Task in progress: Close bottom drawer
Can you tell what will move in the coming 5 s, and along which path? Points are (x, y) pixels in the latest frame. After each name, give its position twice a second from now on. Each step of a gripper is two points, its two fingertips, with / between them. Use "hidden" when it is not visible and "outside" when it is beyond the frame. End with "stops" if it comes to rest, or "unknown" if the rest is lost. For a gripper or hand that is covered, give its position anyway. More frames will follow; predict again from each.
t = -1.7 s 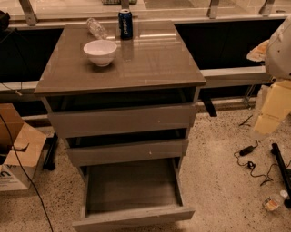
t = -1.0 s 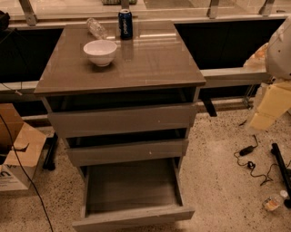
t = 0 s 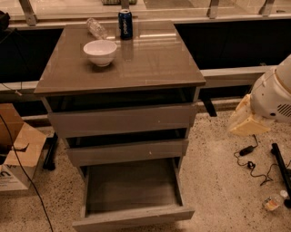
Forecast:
robot gripper with yellow fingers: (230, 121)/(229, 132) (217, 134)/(217, 145) (205, 147)/(204, 157) (194, 160)/(193, 169) (187, 173)/(186, 180) (184, 177)/(183, 183) (179, 184)/(178, 189) (174, 189)/(174, 194) (170, 190)/(170, 195) (161, 197)/(162, 201) (159, 205)/(159, 208)

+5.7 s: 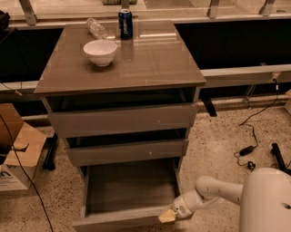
grey wooden bottom drawer: (133, 194) (133, 194) (133, 193) (133, 190) (132, 188) (132, 184) (132, 180) (131, 175) (131, 171) (130, 167) (130, 163)
robot gripper with yellow fingers: (159, 215)/(159, 219) (158, 217)/(158, 221) (158, 216)/(158, 220) (157, 212)/(157, 216) (155, 210)/(156, 214) (153, 208)/(154, 211) (150, 202)/(150, 206) (147, 196)/(147, 199) (146, 190)/(146, 193) (144, 184)/(145, 187) (142, 179)/(143, 182)

